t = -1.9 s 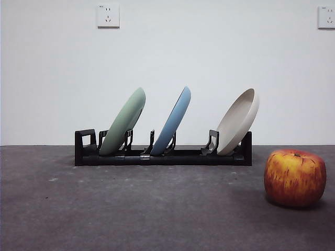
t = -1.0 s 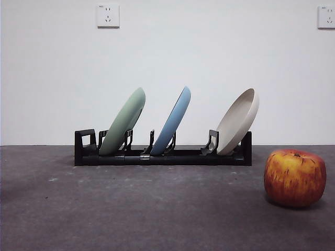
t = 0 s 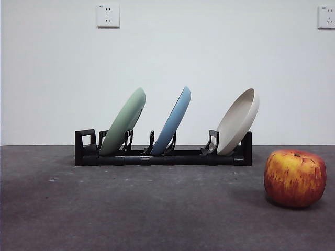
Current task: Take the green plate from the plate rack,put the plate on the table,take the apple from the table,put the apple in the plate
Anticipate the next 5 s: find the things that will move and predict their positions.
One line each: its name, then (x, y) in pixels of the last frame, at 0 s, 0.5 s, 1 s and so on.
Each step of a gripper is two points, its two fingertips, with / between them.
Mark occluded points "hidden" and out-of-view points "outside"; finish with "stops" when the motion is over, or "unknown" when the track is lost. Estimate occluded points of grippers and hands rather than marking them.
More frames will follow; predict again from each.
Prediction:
green plate: (123, 121) (123, 121) (123, 121) (123, 121) (123, 121) (123, 121) (123, 121) (123, 117) (121, 87) (104, 38) (89, 28)
left gripper: outside outside outside outside (93, 41)/(121, 22) (117, 86)/(146, 81) (124, 106)/(150, 105) (127, 105)/(139, 106) (126, 72)/(131, 73) outside outside

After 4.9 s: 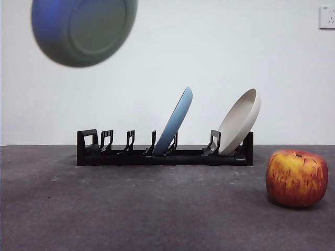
green plate: (84, 16) (109, 78) (136, 142) (153, 187) (153, 193) stops
red and yellow apple: (295, 178) (295, 178) (295, 178) (295, 178) (295, 178) (295, 178) (295, 178) (295, 178) (295, 178) (296, 178) (283, 151)
left gripper: outside (117, 64)/(121, 72) (140, 134)/(143, 148) (152, 170)/(157, 199) (150, 159)/(157, 205) outside outside outside outside outside outside
right gripper: outside outside outside outside outside (292, 68)/(332, 87) (270, 125)/(319, 136) (268, 162)/(320, 164) (270, 181)/(322, 177) (274, 185)/(321, 179) (261, 156)/(307, 152)

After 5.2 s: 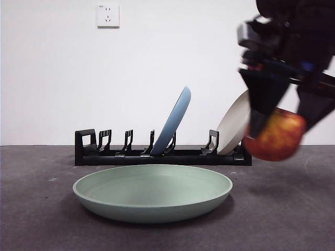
red and yellow apple: (274, 134) (196, 138) (176, 167) (167, 174) (172, 175) stops
right gripper: (252, 138)/(298, 135) (173, 144)/(221, 143) (151, 176)/(199, 170) (143, 192)/(203, 183) (169, 117)/(227, 124) outside outside outside outside outside outside

